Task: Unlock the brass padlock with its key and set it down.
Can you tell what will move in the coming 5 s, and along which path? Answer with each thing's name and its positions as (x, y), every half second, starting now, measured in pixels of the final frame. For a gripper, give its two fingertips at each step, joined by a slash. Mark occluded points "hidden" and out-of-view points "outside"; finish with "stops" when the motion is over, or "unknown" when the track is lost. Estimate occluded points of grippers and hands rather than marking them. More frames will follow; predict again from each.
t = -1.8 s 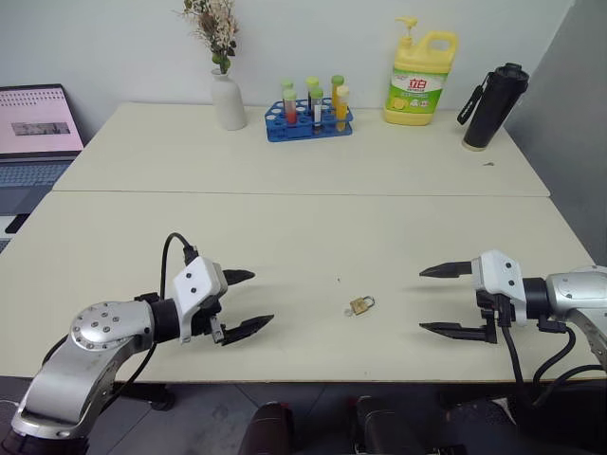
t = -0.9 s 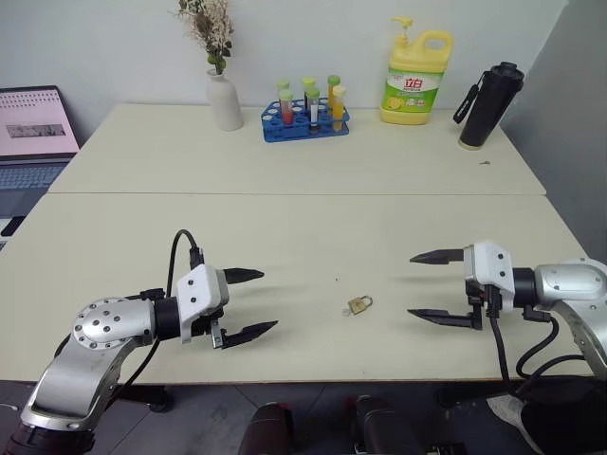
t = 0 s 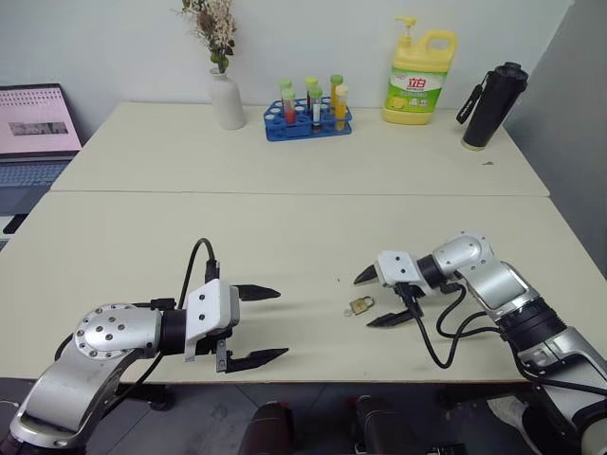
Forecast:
brass padlock: (362, 304) (361, 304) (377, 281) (382, 251) (375, 227) (373, 226) (372, 227) (371, 227) stops
small silver key: (349, 312) (348, 312) (362, 283) (366, 249) (360, 225) (357, 224) (356, 226) (355, 226) stops
left gripper: (281, 295)/(289, 349) (285, 299)/(293, 355) (290, 266)/(306, 312) (308, 238)/(328, 276) (338, 219)/(353, 253) (347, 213)/(358, 234) (354, 222)/(358, 229) (357, 221)/(361, 231) (357, 223)/(360, 231) (356, 228)/(358, 230) (354, 228)/(356, 230)
right gripper: (354, 283)/(366, 325) (350, 297)/(358, 318) (367, 272)/(369, 289) (376, 242)/(374, 256) (371, 217)/(369, 233) (369, 216)/(367, 232) (367, 218)/(366, 234) (366, 217)/(364, 234) stops

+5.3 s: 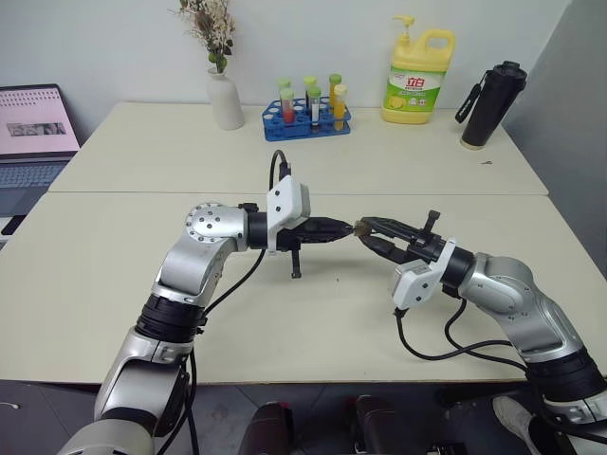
brass padlock: (366, 229) (368, 229) (369, 227) (366, 225) (367, 227) (367, 227) (368, 229) (370, 230) (370, 230) (368, 235) (366, 242)
left gripper: (353, 227)/(354, 230) (356, 226)/(356, 230) (346, 212)/(359, 243) (358, 211)/(370, 238) (365, 220)/(371, 226) (365, 221)/(370, 227) (365, 223)/(369, 227) (365, 225)/(369, 228) (365, 225)/(369, 228) (364, 228)/(365, 234) (363, 235)/(364, 241)
right gripper: (361, 220)/(359, 237) (363, 219)/(361, 237) (364, 218)/(362, 235) (361, 215)/(360, 234) (361, 216)/(358, 234) (360, 217)/(358, 235) (380, 219)/(375, 242) (405, 221)/(396, 250) (379, 234)/(379, 238) (375, 228)/(376, 231) (373, 239)/(374, 243)

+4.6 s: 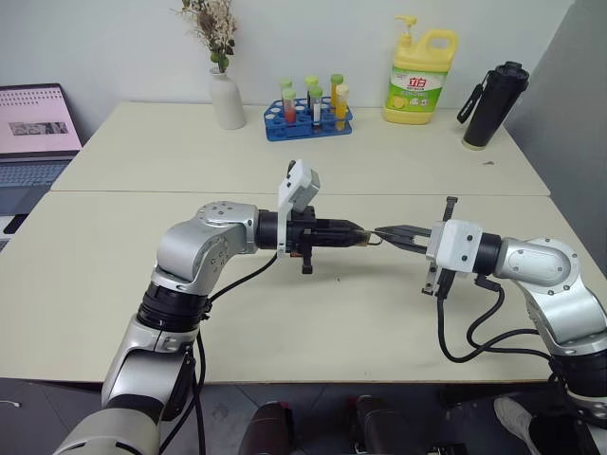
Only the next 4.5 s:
brass padlock: (367, 238) (366, 243) (365, 246) (365, 246) (365, 249) (357, 258) (351, 271) (352, 277) (350, 274) (348, 270)
left gripper: (363, 231)/(364, 237) (363, 235)/(364, 242) (363, 238)/(364, 245) (363, 238)/(364, 245) (362, 239)/(364, 246) (356, 249)/(358, 255) (350, 263)/(353, 266) (349, 266)/(357, 271) (335, 244)/(348, 259) (318, 221)/(331, 242)
right gripper: (375, 229)/(376, 233) (373, 242)/(373, 245) (372, 249)/(372, 252) (372, 248)/(372, 251) (371, 252)/(371, 257) (384, 253)/(380, 272) (394, 254)/(385, 293) (388, 263)/(378, 309) stops

